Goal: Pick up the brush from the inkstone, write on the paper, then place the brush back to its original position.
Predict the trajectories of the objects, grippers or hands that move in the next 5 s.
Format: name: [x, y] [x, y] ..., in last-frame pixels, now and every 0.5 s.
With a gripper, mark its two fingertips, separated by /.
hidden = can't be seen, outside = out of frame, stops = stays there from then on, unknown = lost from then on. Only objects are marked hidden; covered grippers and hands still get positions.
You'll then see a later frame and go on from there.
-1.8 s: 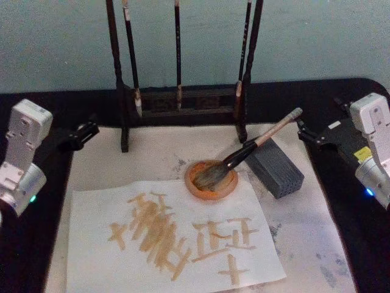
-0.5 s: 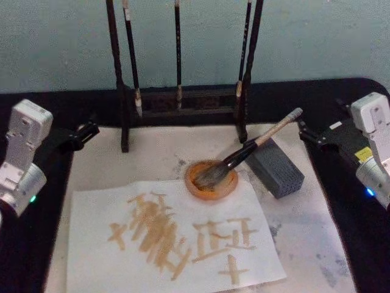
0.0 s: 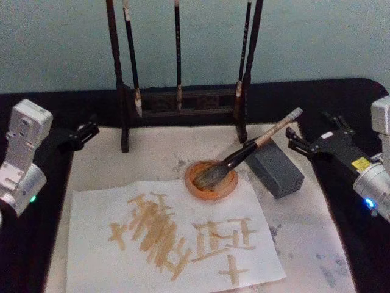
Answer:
robot's right gripper: [289, 133]/[323, 118] [289, 130]/[313, 130] [294, 123]/[311, 133] [293, 119]/[307, 133] [298, 117]/[309, 133] [302, 114]/[309, 132] [300, 114]/[306, 133] [296, 111]/[302, 131] [290, 111]/[297, 130] [290, 112]/[297, 130] [292, 116]/[296, 125]

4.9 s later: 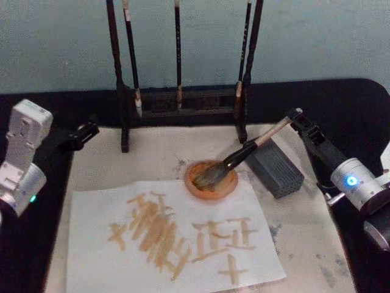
large calligraphy brush: [245, 150] [245, 151] [244, 151] [239, 152] [233, 152] [223, 152] [213, 153] [221, 147] [224, 141] [209, 154] [188, 181]
round orange ink dish: [211, 180] [211, 180] [210, 180] [206, 183] [201, 185] [195, 189] [188, 193] stops
white paper with brush marks: [169, 237] [169, 237] [169, 237] [165, 240] [160, 243] [153, 247] [145, 251] stops
robot's right gripper: [292, 115]/[296, 126] [294, 119]/[295, 123] [294, 120]/[295, 123] [292, 118]/[293, 122] [273, 112]/[276, 114] [252, 111]/[256, 111] [249, 104]/[254, 104] [254, 99]/[259, 98] [253, 92]/[259, 90] [234, 108]/[239, 104] [210, 134]/[215, 130]

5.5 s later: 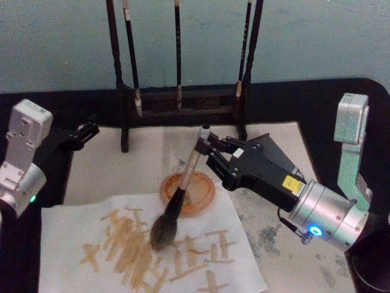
large calligraphy brush: [180, 191] [187, 192] [205, 185] [207, 182] [191, 188] [190, 195] [209, 188] [222, 179] [210, 161] [212, 141] [224, 134]
robot's right gripper: [202, 144]/[207, 140] [212, 145]/[216, 141] [230, 140]/[235, 136] [238, 135]/[243, 131] [213, 141]/[218, 136] [211, 153]/[215, 149] [236, 146]/[240, 143] [257, 135]/[262, 132] [246, 114]/[250, 112] [259, 91]/[263, 91] [273, 89]/[276, 90]

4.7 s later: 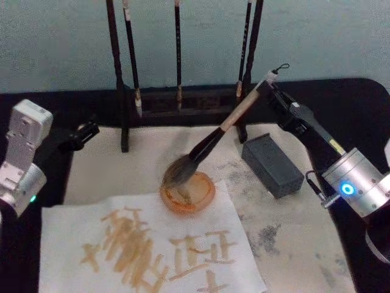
large calligraphy brush: [217, 133] [228, 135] [232, 141] [230, 150] [232, 152] [233, 154] [234, 156] [234, 156] [236, 157] stops
robot's right gripper: [266, 88]/[269, 88] [275, 93]/[278, 94] [278, 103]/[281, 105] [277, 114]/[280, 117] [282, 119]/[284, 122] [285, 124]/[288, 127] [285, 130]/[288, 133] [285, 130]/[288, 133] [280, 126]/[291, 136] [287, 128]/[308, 143] [294, 130]/[321, 140]

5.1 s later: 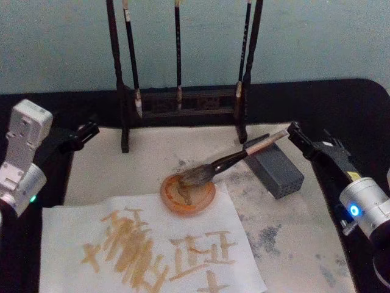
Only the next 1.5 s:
robot's right gripper: [294, 129]/[323, 136] [269, 136]/[306, 125] [252, 147]/[289, 127] [254, 146]/[291, 127]

